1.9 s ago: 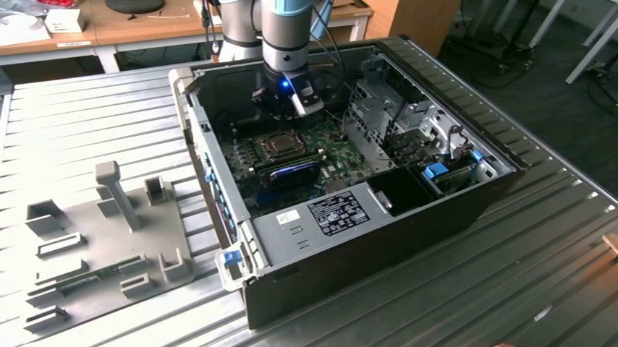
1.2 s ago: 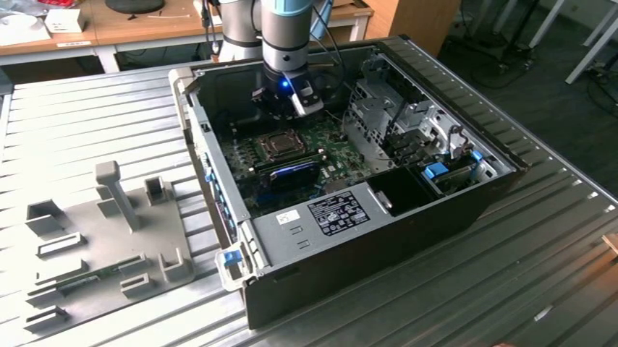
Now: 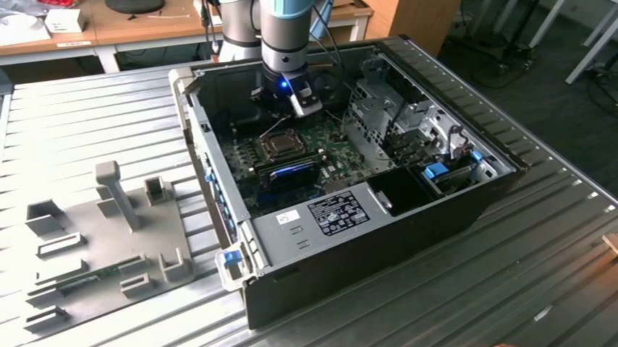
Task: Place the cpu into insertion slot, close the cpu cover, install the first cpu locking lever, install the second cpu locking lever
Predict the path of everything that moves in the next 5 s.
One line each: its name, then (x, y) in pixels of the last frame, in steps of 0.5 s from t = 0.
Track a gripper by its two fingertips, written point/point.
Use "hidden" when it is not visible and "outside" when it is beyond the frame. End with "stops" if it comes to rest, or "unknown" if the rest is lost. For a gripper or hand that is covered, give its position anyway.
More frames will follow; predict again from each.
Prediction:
gripper: (283, 121)/(282, 121) (283, 119)/(283, 119) (283, 116)/(283, 116) (283, 114)/(283, 114) (283, 113)/(283, 113) (282, 112)/(282, 112) (278, 113)/(278, 113) (271, 115)/(271, 115) stops

